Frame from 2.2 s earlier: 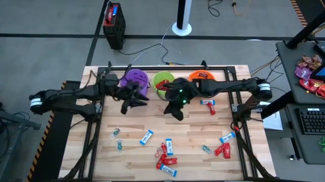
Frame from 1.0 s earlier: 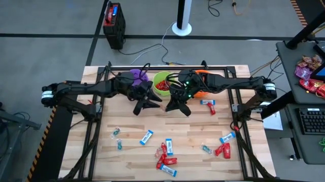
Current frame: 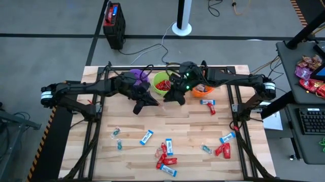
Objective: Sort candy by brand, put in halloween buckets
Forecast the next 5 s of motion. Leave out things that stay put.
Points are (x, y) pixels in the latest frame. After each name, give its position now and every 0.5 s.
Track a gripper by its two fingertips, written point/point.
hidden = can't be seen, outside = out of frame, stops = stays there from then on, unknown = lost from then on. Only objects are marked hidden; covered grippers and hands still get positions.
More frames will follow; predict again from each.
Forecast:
small pink wrapped candy: (161, 106) hidden hidden hidden hidden (137, 87) stops
red wrapped candy bar: (211, 109) (211, 109) (211, 109) (211, 109) (212, 109) (213, 109) hidden hidden hidden (165, 84) (165, 84)
robot's left gripper: (158, 104)/(158, 104) (135, 84)/(135, 84) (131, 84)/(133, 85) (131, 83)/(134, 85) (137, 69)/(140, 71) (138, 69)/(141, 71) (140, 71)/(142, 74) (143, 79)/(145, 82) (135, 93)/(138, 95) (133, 113)/(135, 116) (144, 129)/(147, 136)
robot's right gripper: (164, 101)/(164, 98) (167, 98)/(169, 95) (184, 108)/(187, 106) (205, 114)/(209, 110) (209, 114)/(213, 111) (209, 109)/(213, 106) (211, 111)/(213, 109) (179, 103)/(179, 102) (160, 75)/(161, 74) (164, 81)/(167, 77) (176, 91)/(178, 86)

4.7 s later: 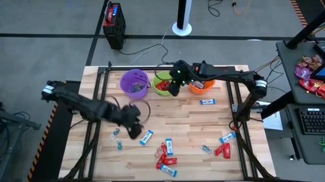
blue and white candy bar: (146, 137) (146, 137) (146, 138) (153, 127) (158, 118) hidden hidden hidden hidden (200, 81) (200, 81)
robot's left gripper: (140, 122)/(143, 127) (145, 131)/(148, 137) (146, 134)/(149, 138) (149, 136)/(149, 136) (161, 110)/(161, 111) (164, 107)/(164, 108) (160, 105)/(162, 109) (127, 111)/(130, 115) (116, 124)/(119, 127) (116, 127)/(119, 130) (121, 128)/(121, 128)
robot's right gripper: (169, 85)/(172, 80) (180, 93)/(183, 88) (185, 97)/(187, 92) (185, 97)/(187, 91) (168, 106)/(168, 103) (162, 105)/(163, 103) (165, 96)/(166, 96) (196, 74)/(198, 72) (193, 77)/(197, 74) (191, 79)/(195, 76) (190, 78)/(195, 75)

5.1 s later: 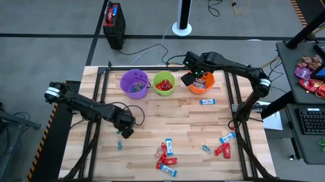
blue and white candy bar: (207, 102) (207, 102) (207, 102) (207, 102) (207, 102) hidden hidden (198, 118) (196, 119) (196, 113) (198, 100)
robot's left gripper: (123, 128)/(124, 128) (141, 83)/(141, 83) (135, 76)/(136, 77) (133, 79)/(135, 81) (136, 81)/(138, 84) (136, 79)/(138, 82) (136, 78)/(138, 81) (139, 79)/(141, 82) (140, 78)/(142, 81) (141, 79)/(144, 82) (143, 83)/(145, 87)
robot's right gripper: (190, 78)/(195, 75) (188, 83)/(193, 80) (192, 100)/(197, 97) (203, 108)/(207, 105) (205, 103)/(208, 101) (205, 101)/(205, 101) (196, 111)/(196, 111) (199, 119)/(199, 116) (200, 122)/(202, 118) (195, 120)/(196, 120) (190, 85)/(190, 84)

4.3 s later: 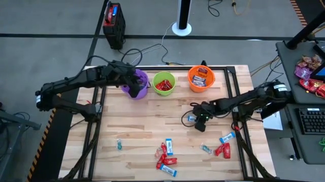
blue and white candy bar: (195, 119) (197, 105) (200, 92) (201, 81) (201, 80) (200, 79) (199, 79) (199, 79) (199, 79) (199, 79) hidden
robot's left gripper: (141, 79)/(143, 82) (142, 80)/(144, 84) (144, 90)/(146, 93) (145, 115)/(147, 118) (160, 146)/(160, 150) (165, 148)/(164, 152) (163, 143)/(162, 147) (164, 146)/(162, 151) (167, 147)/(166, 150) (165, 149)/(165, 149) (166, 119)/(166, 119)
robot's right gripper: (197, 121)/(197, 120) (186, 108)/(186, 108) (203, 72)/(203, 72) (200, 75)/(204, 72) (196, 82)/(199, 78) (194, 87)/(197, 82) (194, 88)/(198, 83) (195, 88)/(198, 83) (195, 88)/(198, 83) (195, 88)/(198, 83) (189, 90)/(191, 84)

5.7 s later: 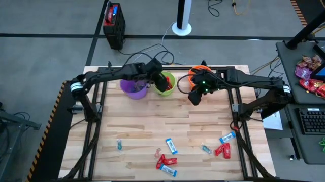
small teal wrapped candy: (206, 149) (206, 149) hidden hidden hidden hidden hidden (160, 108) (160, 105) (160, 103) (160, 100)
robot's left gripper: (162, 80)/(162, 81) (161, 75)/(164, 78) (153, 74)/(155, 78) (146, 69)/(148, 73) (150, 105)/(148, 109) (161, 101)/(160, 105) (159, 106)/(158, 110) (155, 106)/(154, 110) (160, 105)/(159, 109) (161, 104)/(160, 105) (159, 99)/(159, 99)
robot's right gripper: (189, 93)/(193, 89) (195, 105)/(198, 101) (205, 151)/(206, 145) (207, 154)/(209, 150) (196, 139)/(196, 139) (168, 108)/(168, 108) (160, 110)/(160, 110) (160, 109)/(160, 109) (160, 106)/(160, 106) (160, 106)/(160, 105) (160, 104)/(160, 100)

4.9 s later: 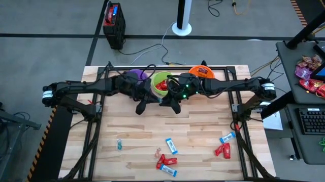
blue and white candy bar: (227, 137) (227, 137) (227, 137) (227, 137) (227, 137) (226, 138) (225, 139) hidden (196, 127) (195, 128) (192, 126)
robot's left gripper: (160, 101)/(160, 101) (138, 82)/(139, 82) (132, 82)/(133, 83) (140, 85)/(141, 87) (146, 98)/(146, 101) (145, 95)/(146, 98) (146, 93)/(147, 96) (147, 92)/(148, 96) (150, 90)/(151, 93) stops
robot's right gripper: (160, 104)/(160, 102) (161, 96)/(163, 92) (165, 100)/(167, 97) (179, 131)/(183, 127) (221, 133)/(225, 129) (228, 138)/(229, 137) (210, 135)/(211, 135) (198, 126)/(198, 126) (199, 125)/(198, 122) (199, 129)/(196, 124) (198, 129)/(198, 129)

